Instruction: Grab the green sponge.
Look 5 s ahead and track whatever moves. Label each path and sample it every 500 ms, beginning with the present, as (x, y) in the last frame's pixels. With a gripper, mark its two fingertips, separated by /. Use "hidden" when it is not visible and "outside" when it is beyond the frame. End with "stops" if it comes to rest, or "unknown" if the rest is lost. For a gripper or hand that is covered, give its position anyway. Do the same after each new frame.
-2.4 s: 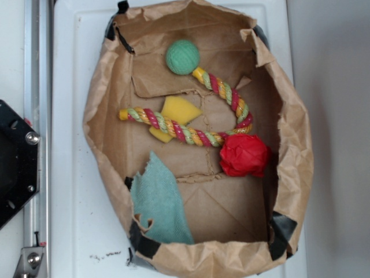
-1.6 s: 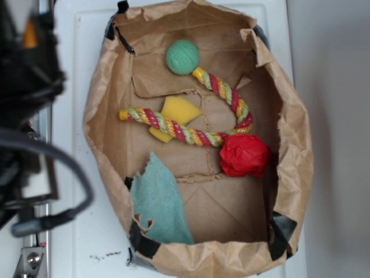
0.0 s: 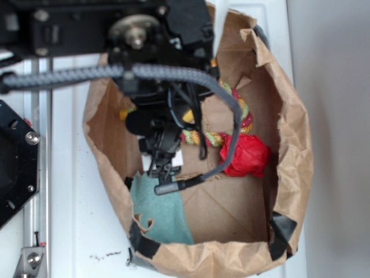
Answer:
yellow sponge: (175, 117) (175, 117) (175, 117) (175, 117) (175, 117) (175, 117) (175, 117) (175, 117) (175, 117) (167, 122) (162, 127)
multicolored twisted rope: (197, 117) (197, 117) (197, 117) (197, 117) (197, 117) (197, 117) (197, 117) (197, 117) (198, 117) (192, 121) (189, 123)
red crumpled paper ball: (245, 155) (245, 155) (245, 155) (245, 155) (245, 155) (245, 155) (245, 155) (246, 156) (252, 158) (250, 162) (250, 162)
black robot gripper: (162, 87)/(162, 153) (162, 83)/(190, 138) (173, 74)/(218, 119) (196, 59)/(239, 100) (194, 65)/(231, 104) (180, 77)/(212, 115) (175, 82)/(206, 119) (176, 80)/(208, 115) (176, 79)/(207, 108) (168, 86)/(196, 115) (161, 91)/(190, 119)

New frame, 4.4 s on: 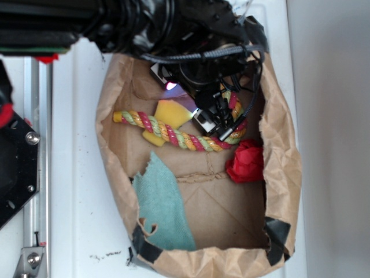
yellow sponge: (168, 121) (163, 126) (160, 128) (159, 128) (153, 131) (148, 133) (144, 134) (142, 134) (140, 134) (136, 129) hidden
multicolored twisted rope: (192, 120) (190, 123) (188, 124) (188, 124) (187, 126) (186, 129) (185, 128) (185, 128) (185, 128) (187, 128) (194, 133)
black robot gripper: (169, 85)/(198, 115) (163, 90)/(192, 118) (158, 95)/(188, 121) (154, 99)/(187, 125) (145, 104)/(177, 130) (138, 109)/(167, 135) (134, 116)/(159, 136) (134, 119)/(154, 134) (135, 121)/(150, 131) (140, 118)/(152, 127) (171, 136)/(185, 148)

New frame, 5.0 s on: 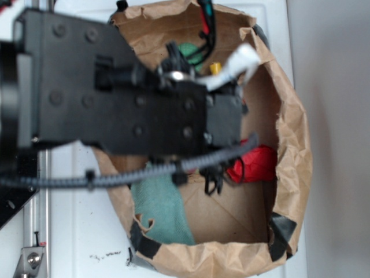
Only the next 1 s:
yellow sponge: hidden (180, 165) (169, 153)
multicolored twisted rope: (194, 133) (199, 171) (196, 173)
black robot gripper: (171, 136)/(185, 148) (186, 148)/(202, 161) (175, 137)/(192, 150)

